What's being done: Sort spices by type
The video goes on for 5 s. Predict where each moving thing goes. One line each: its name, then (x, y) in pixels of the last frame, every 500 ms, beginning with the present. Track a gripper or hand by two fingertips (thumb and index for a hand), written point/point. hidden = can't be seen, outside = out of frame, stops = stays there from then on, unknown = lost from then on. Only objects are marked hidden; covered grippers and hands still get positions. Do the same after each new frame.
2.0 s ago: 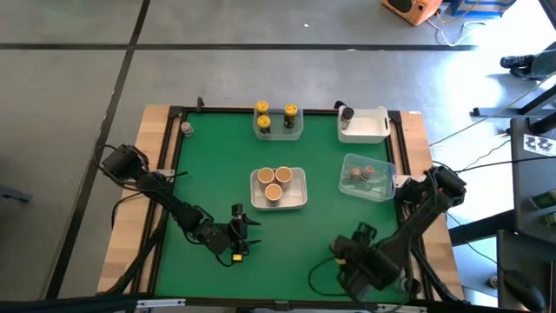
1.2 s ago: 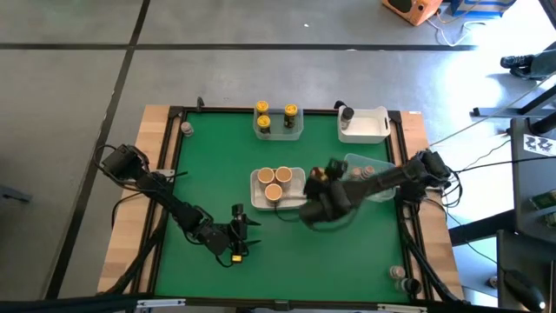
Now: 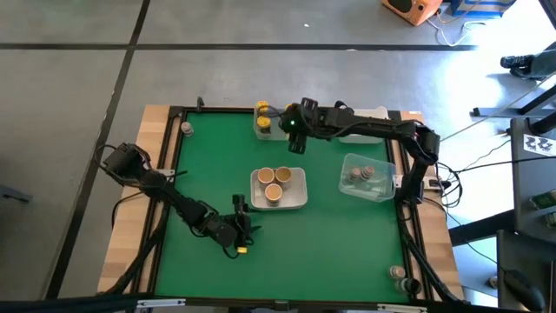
human hand: outside (321, 306)/(328, 310) (322, 299)/(328, 303) (322, 293)/(328, 298) outside outside outside outside outside outside outside
robot's left gripper: (261, 213)/(261, 227) (261, 209)/(263, 222) (261, 208)/(264, 221) (261, 208)/(264, 221) (260, 207)/(263, 223) (251, 203)/(254, 219) (236, 167)/(243, 182) (213, 127)/(225, 138) (189, 110)/(203, 118) (182, 116)/(195, 124) (183, 122)/(194, 131)
robot's right gripper: (293, 131)/(297, 118) (294, 130)/(297, 118) (295, 131)/(299, 119) (295, 132)/(299, 118) (293, 131)/(297, 116) (298, 137)/(302, 120) (313, 160)/(318, 142) (311, 165)/(316, 149) stops

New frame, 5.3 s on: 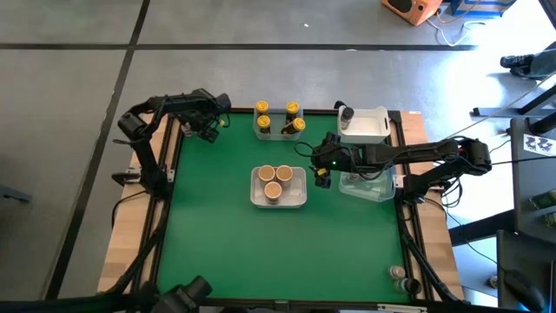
small pink-lidded spice jar: (187, 129) (195, 136) (204, 148) (206, 150) (206, 150) hidden hidden hidden hidden hidden hidden
robot's left gripper: (184, 125)/(196, 134) (194, 131)/(203, 141) (203, 144)/(211, 155) (204, 143)/(211, 155) (198, 138)/(207, 148) (200, 144)/(209, 153) (206, 149)/(212, 156) (211, 153)/(216, 160) (224, 175)/(227, 183) (242, 211)/(244, 221) (279, 236)/(279, 247)
robot's right gripper: (310, 166)/(314, 150) (310, 166)/(314, 150) (310, 166)/(314, 150) (310, 166)/(314, 150) (310, 167)/(314, 150) (309, 166)/(314, 150) (309, 166)/(314, 150) (308, 170)/(313, 154) (305, 194)/(309, 176) (311, 240)/(311, 221) (322, 259)/(320, 238)

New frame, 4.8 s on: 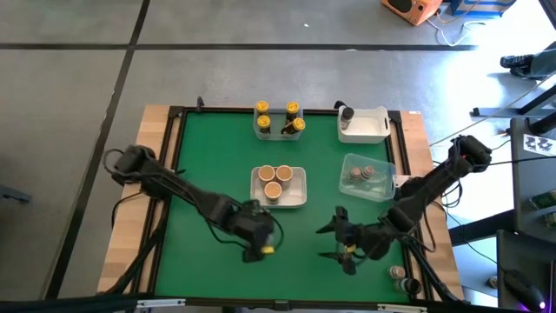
robot's left gripper: (264, 228)/(264, 239) (291, 244)/(291, 255) (296, 244)/(295, 254) (299, 240)/(298, 255) (283, 237)/(281, 253) (266, 243)/(265, 258) (256, 237)/(256, 252) (260, 235)/(260, 250) stops
robot's right gripper: (318, 254)/(316, 233) (323, 256)/(322, 235) (323, 253)/(323, 233) (324, 252)/(324, 231) (318, 256)/(318, 236) (301, 259)/(300, 239) (295, 257)/(297, 239) (296, 254)/(300, 236) (297, 252)/(299, 239) (307, 245)/(309, 234) (340, 214)/(345, 203)

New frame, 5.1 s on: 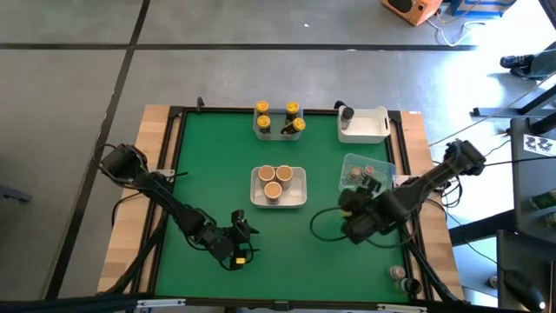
robot's right gripper: (345, 209)/(350, 199) (367, 185)/(376, 179) (363, 181)/(372, 177) (359, 183)/(368, 179) (359, 184)/(369, 179) (359, 187)/(372, 179) (353, 214)/(363, 207) (372, 248)/(385, 240) (387, 262)/(402, 255) (391, 271)/(406, 264) (388, 271)/(404, 264)

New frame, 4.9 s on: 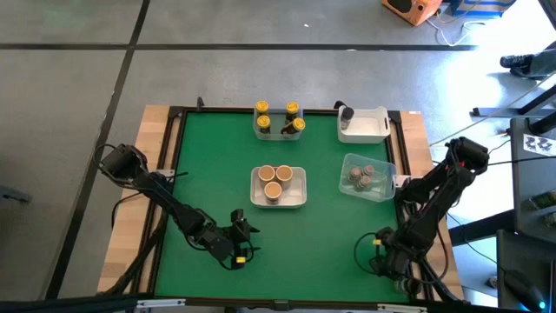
small pink-lidded spice jar: hidden (395, 272) (395, 272) hidden hidden hidden hidden hidden hidden hidden (373, 190)
robot's right gripper: (391, 272)/(406, 265) (393, 275)/(409, 267) (390, 279)/(405, 271) (393, 279)/(403, 273) (385, 268)/(394, 262) (375, 231)/(382, 223) (373, 200)/(381, 192) (377, 190)/(384, 182) (377, 192)/(384, 185) (373, 195)/(381, 187) (371, 194)/(383, 182)

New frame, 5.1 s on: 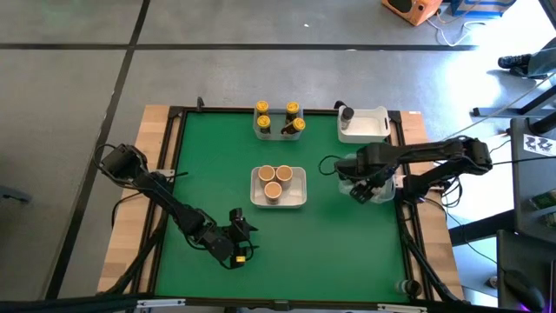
robot's left gripper: (258, 231)/(259, 246) (258, 231)/(259, 246) (259, 231)/(260, 246) (261, 233)/(262, 248) (262, 233)/(262, 248) (262, 233)/(262, 248) (262, 233)/(262, 248) (262, 233)/(262, 248) (262, 233)/(263, 248) (263, 230)/(265, 244) (257, 216)/(257, 232)
robot's right gripper: (370, 195)/(382, 183) (369, 230)/(380, 216) (379, 267)/(389, 253) (382, 282)/(393, 267) (402, 292)/(412, 274) (414, 297)/(414, 276) (412, 295)/(412, 274) (410, 293)/(410, 277) (382, 281)/(385, 268) (361, 232)/(365, 219) (348, 180)/(352, 168)

